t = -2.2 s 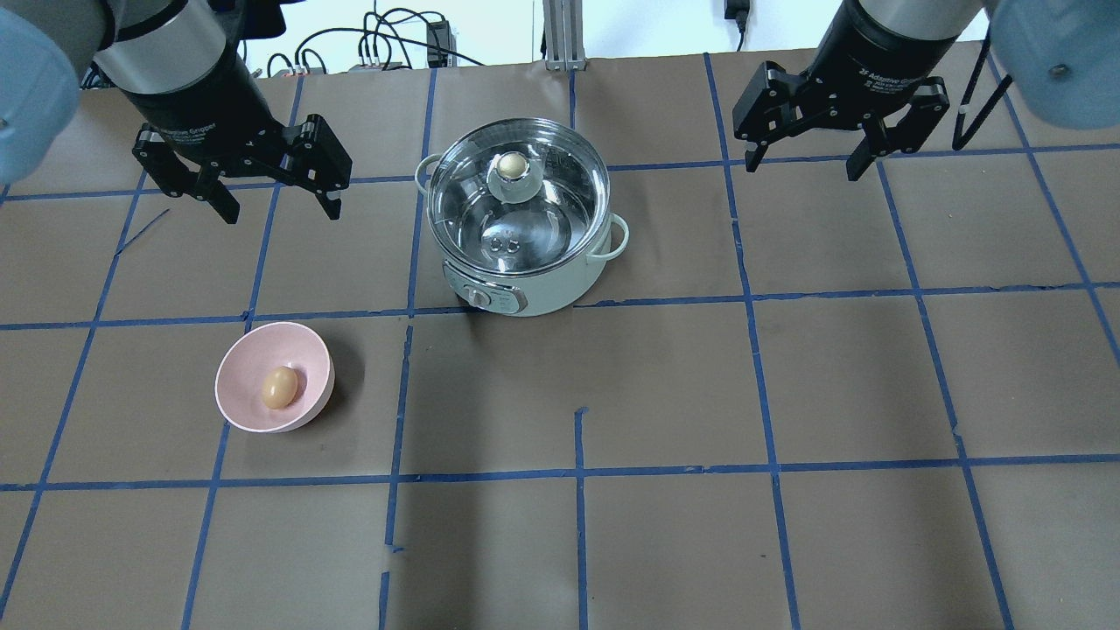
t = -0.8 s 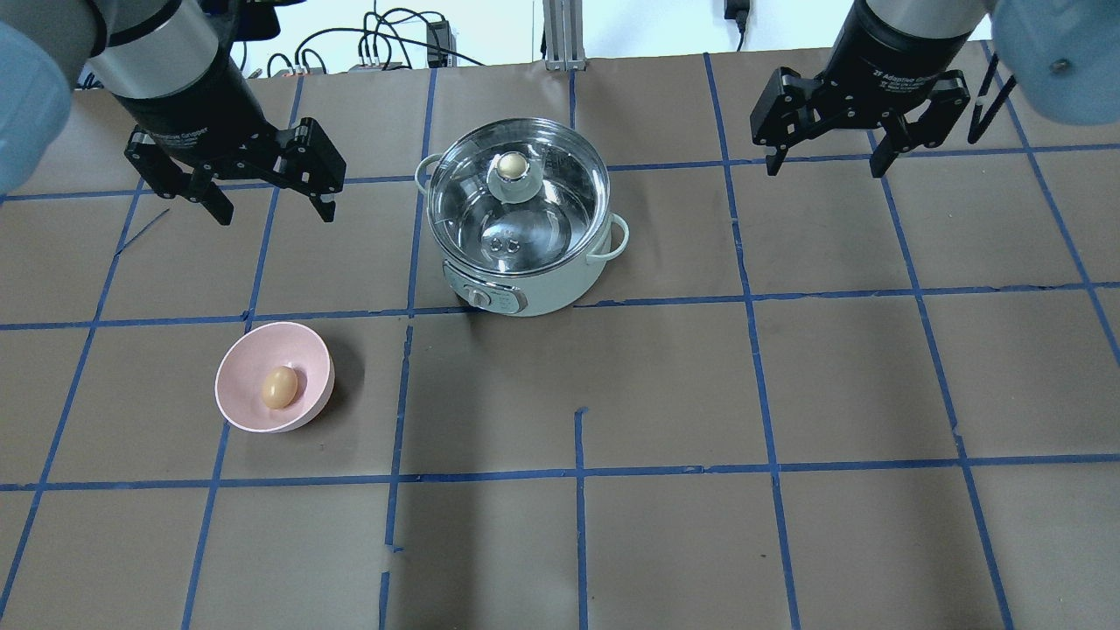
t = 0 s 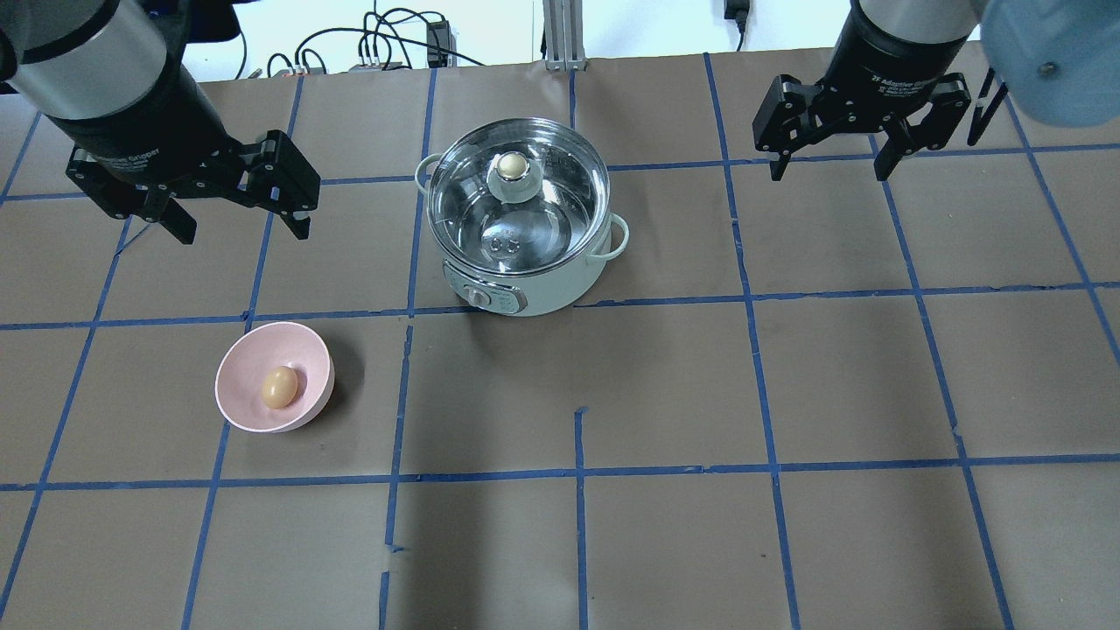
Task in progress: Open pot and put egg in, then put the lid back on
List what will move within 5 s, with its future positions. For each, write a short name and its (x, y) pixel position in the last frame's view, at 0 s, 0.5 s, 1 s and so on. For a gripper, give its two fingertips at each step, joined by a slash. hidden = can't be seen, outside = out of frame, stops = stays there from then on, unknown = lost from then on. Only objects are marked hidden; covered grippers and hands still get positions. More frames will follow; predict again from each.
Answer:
glass pot lid: (518, 194) (518, 194) (518, 194) (518, 194) (518, 194) (518, 194) (518, 194) (525, 187) (536, 174) (659, 193) (791, 214)
robot's left gripper: (198, 235)/(302, 230) (198, 251)/(292, 242) (218, 254)/(303, 246) (226, 275)/(307, 269) (219, 299)/(294, 292) (229, 322)/(305, 321) (233, 321)/(307, 323) (225, 346)/(294, 344) (228, 331)/(292, 330) (253, 371)/(314, 373) (263, 387)/(323, 389)
robot's right gripper: (776, 174)/(872, 175) (783, 176)/(880, 176) (728, 172)/(820, 168) (563, 166)/(641, 160) (489, 165)/(562, 164) (477, 163)/(546, 165) (481, 165)/(546, 167) (494, 169)/(531, 169) (506, 142)/(547, 140) (683, 141)/(730, 135) (767, 184)/(813, 175)

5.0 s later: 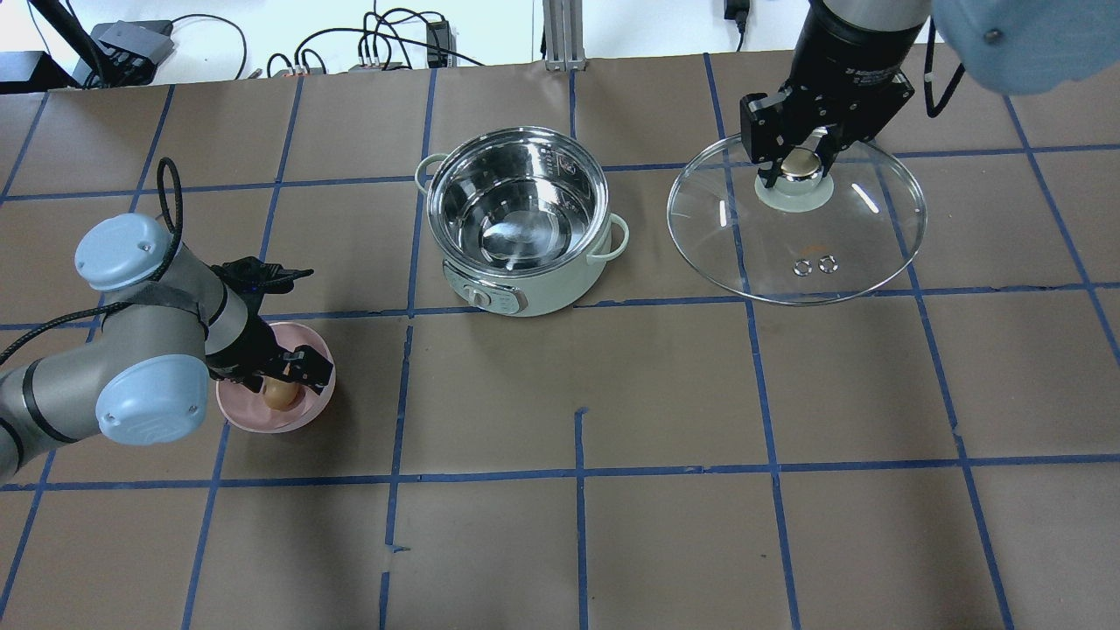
brown egg: (280, 390) (283, 389) (280, 387) (281, 388) (282, 389) (290, 386) (294, 384) (293, 383) (292, 383) (290, 377) (277, 339)
robot's left gripper: (263, 387)/(323, 389) (258, 375)/(318, 379) (259, 370)/(318, 373) (262, 374)/(321, 378) (262, 380)/(321, 383) (265, 383)/(324, 386) (270, 382)/(318, 384) (280, 382)/(311, 383) (281, 381)/(312, 382) (279, 378)/(309, 379) (263, 350)/(295, 350)

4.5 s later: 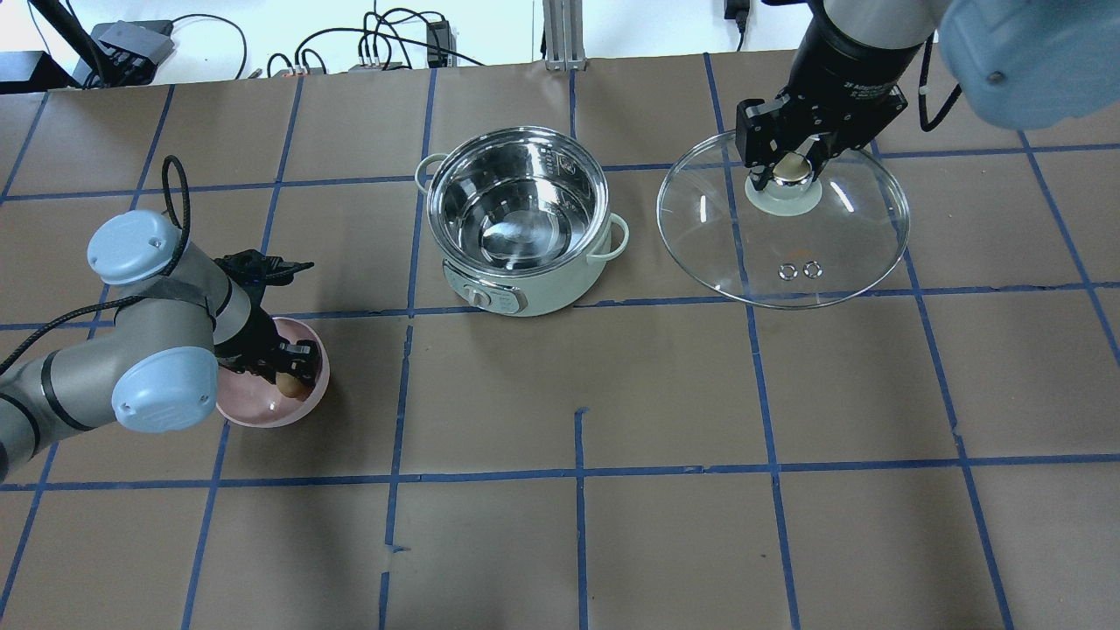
glass pot lid: (782, 217) (782, 218) (782, 219) (781, 220) (778, 220) (776, 219) (775, 218) (774, 216) (719, 195) (637, 188) (548, 193)
brown egg: (291, 380) (278, 342) (291, 287) (385, 211) (464, 177) (478, 184) (475, 201) (472, 218) stops
robot's left gripper: (279, 378)/(310, 379) (265, 354)/(296, 355) (276, 278)/(312, 275) (385, 201)/(421, 197) (454, 174)/(487, 172) (454, 168)/(503, 166) (383, 169)/(450, 164) (265, 215)/(349, 210) (212, 234)/(311, 233) (206, 221)/(304, 222) (211, 197)/(307, 199)
robot's right gripper: (756, 184)/(801, 177) (755, 184)/(801, 178) (755, 185)/(800, 178) (754, 187)/(800, 180) (751, 187)/(796, 179) (749, 187)/(794, 180) (749, 187)/(794, 180) (748, 186)/(793, 179) (710, 158)/(756, 154) (589, 138)/(630, 136) (511, 154)/(548, 150)

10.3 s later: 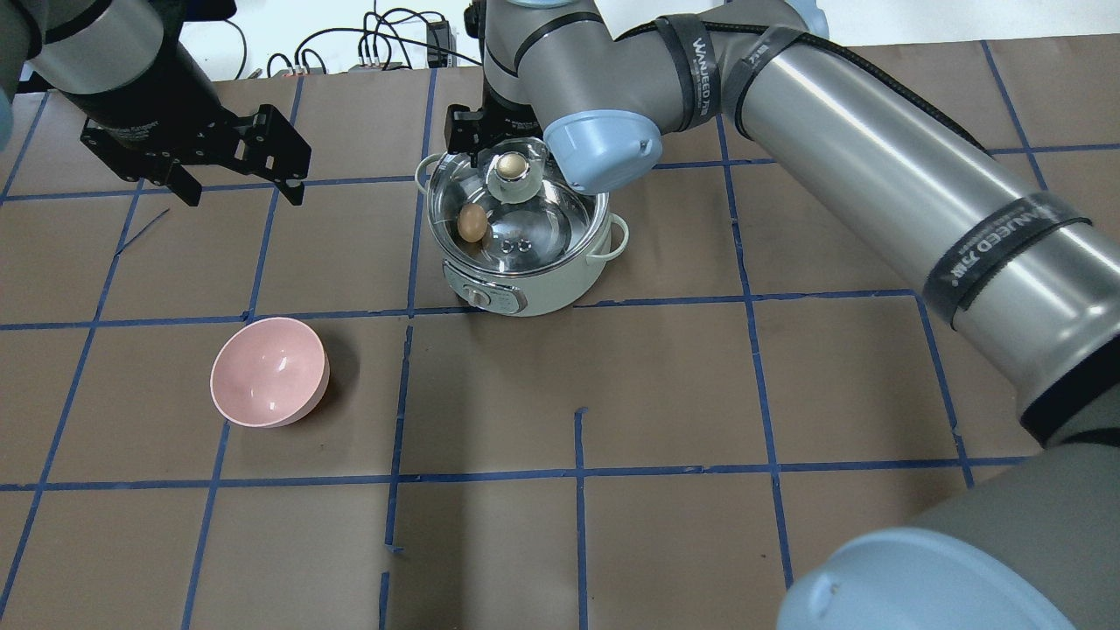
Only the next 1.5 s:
robot's right gripper: (476, 159)/(546, 153) (526, 137)/(607, 129) (684, 189)/(770, 181) (722, 199)/(812, 193)

